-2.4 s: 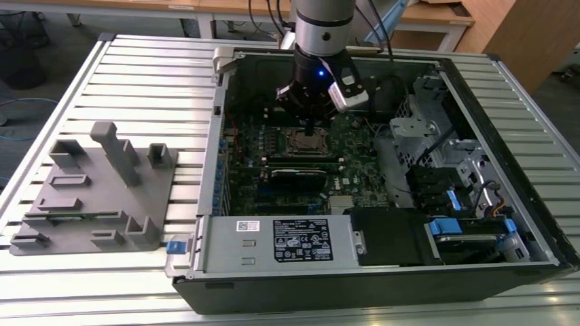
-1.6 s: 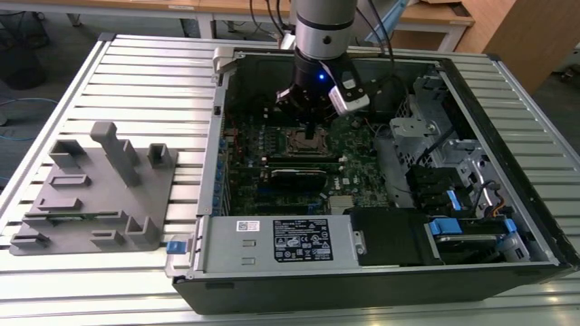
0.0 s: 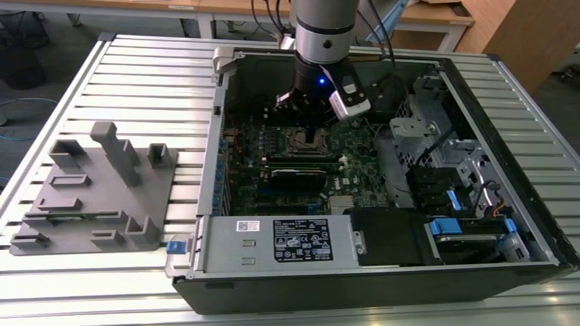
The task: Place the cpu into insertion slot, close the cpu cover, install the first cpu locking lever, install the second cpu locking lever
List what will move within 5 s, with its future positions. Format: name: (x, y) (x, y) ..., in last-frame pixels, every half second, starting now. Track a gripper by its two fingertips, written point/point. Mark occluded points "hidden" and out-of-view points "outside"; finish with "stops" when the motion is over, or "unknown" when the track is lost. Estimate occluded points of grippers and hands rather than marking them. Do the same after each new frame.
gripper: (310, 149)/(310, 149) (310, 149)/(310, 149) (310, 148)/(310, 148) (309, 149)/(309, 149) (306, 149)/(306, 149) (303, 150)/(303, 150) (299, 151)/(299, 151) stops

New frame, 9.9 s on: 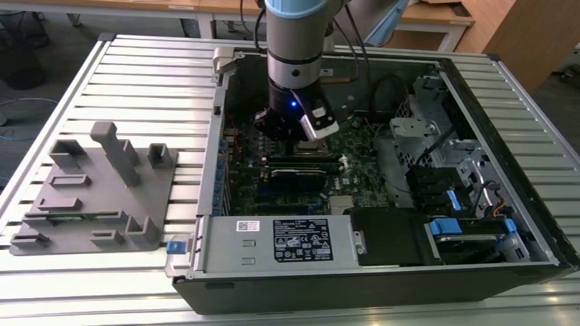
gripper: (291, 160)/(291, 160) (291, 159)/(291, 159) (290, 158)/(290, 158) (290, 158)/(290, 158) (290, 158)/(290, 158) (290, 156)/(290, 156) (291, 150)/(291, 150) (291, 145)/(291, 145) (291, 144)/(291, 144) (291, 142)/(291, 142) (295, 142)/(295, 142)

